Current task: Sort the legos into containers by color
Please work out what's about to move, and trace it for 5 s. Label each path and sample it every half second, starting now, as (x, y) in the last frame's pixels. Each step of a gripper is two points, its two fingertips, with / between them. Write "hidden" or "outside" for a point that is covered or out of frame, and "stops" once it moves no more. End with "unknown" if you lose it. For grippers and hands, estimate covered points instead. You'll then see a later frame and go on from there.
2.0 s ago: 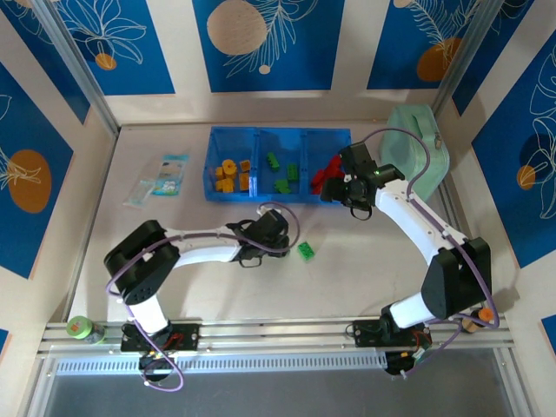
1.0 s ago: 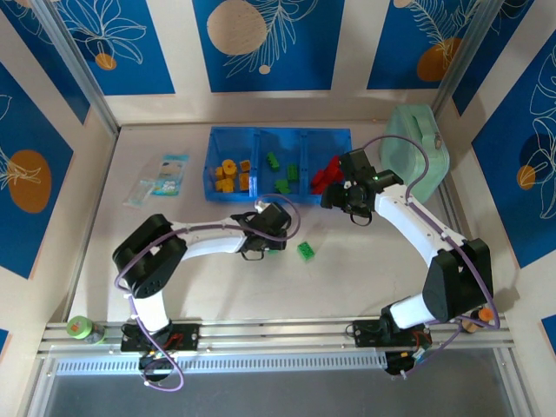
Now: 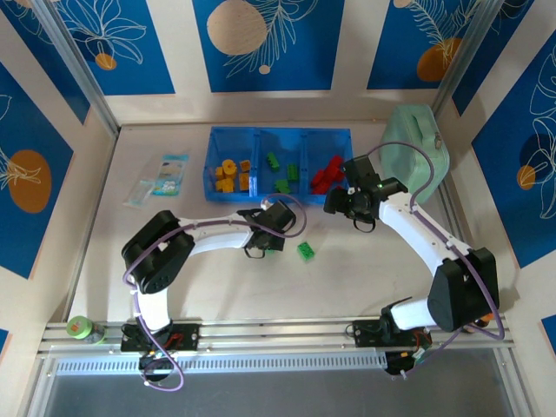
green lego brick: (271, 248) (274, 208) (280, 175) (283, 166) (285, 157) hidden hidden hidden hidden hidden (286, 155)
green lego brick: (306, 251) (306, 251) (306, 251) (306, 251) (306, 251) (296, 232) (283, 208) (270, 185) (267, 179) stops
robot's left gripper: (267, 239)/(276, 241) (271, 193)/(279, 194) (266, 159)/(288, 161) (249, 174)/(272, 176) (227, 207)/(250, 209) (213, 224)/(235, 225) (207, 235)/(228, 235) (204, 239)/(225, 239) (200, 239)/(222, 238) (182, 229)/(207, 228) (159, 227)/(190, 226)
robot's right gripper: (333, 207)/(357, 213) (334, 215)/(358, 220) (325, 231)/(349, 234) (308, 252)/(333, 249) (296, 252)/(318, 246) (300, 251)/(309, 248) (276, 201)/(284, 199) (263, 170)/(285, 167) (284, 174)/(307, 172) (332, 184)/(362, 184) (361, 221)/(395, 224)

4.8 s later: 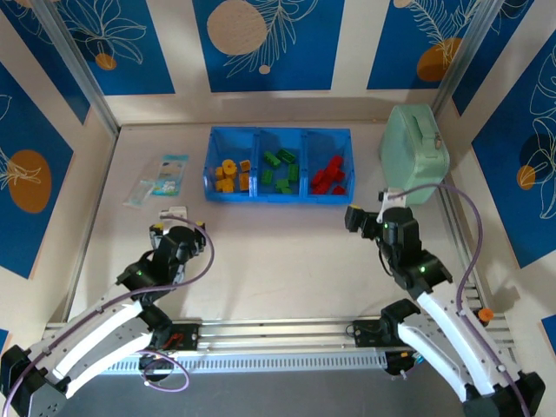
robot's left gripper: (166, 225)/(196, 224) (154, 222)/(187, 221) (152, 229)/(186, 229) (142, 232)/(178, 228) (137, 232)/(172, 226) (137, 229)/(171, 222) (138, 225)/(171, 218) (142, 219)/(174, 212) (146, 213)/(179, 207) (162, 206)/(194, 207) (168, 202)/(199, 206)
robot's right gripper: (355, 207)/(388, 209) (365, 223)/(399, 227) (363, 233)/(396, 235) (367, 232)/(401, 236) (373, 223)/(405, 231) (368, 213)/(399, 219) (364, 204)/(396, 208) (365, 197)/(397, 202) (356, 201)/(386, 202) (347, 202)/(377, 197) (357, 187)/(386, 187)

